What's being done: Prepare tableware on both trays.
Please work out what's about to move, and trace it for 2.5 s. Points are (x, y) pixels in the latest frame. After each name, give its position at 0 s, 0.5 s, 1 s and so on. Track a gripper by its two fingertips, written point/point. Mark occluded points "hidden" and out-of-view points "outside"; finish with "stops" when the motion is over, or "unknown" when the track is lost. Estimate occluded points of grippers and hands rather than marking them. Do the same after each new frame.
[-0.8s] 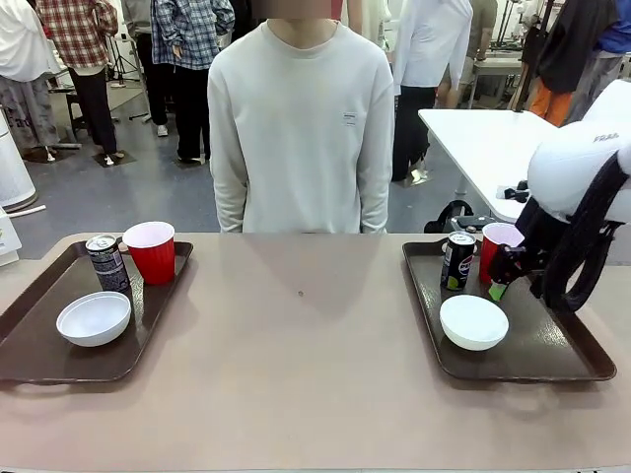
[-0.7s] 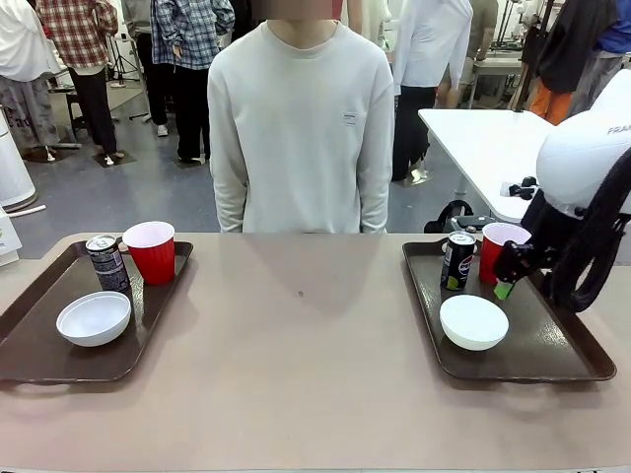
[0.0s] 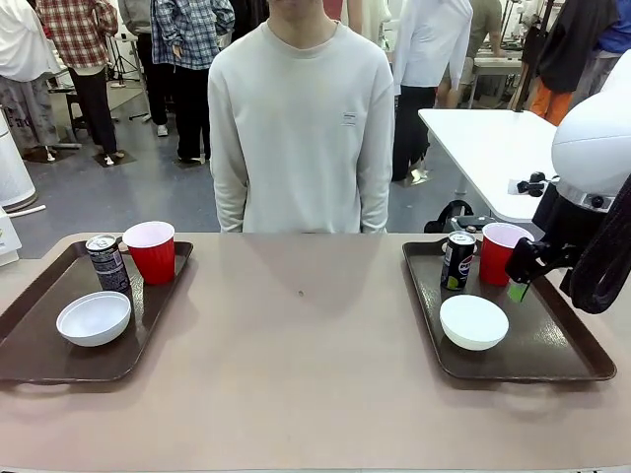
robot's right gripper: (563, 293)/(515, 297) (562, 293)/(514, 298) (562, 293)/(514, 298) (545, 295)/(500, 294) (488, 273)/(473, 234) (524, 284)/(530, 225)

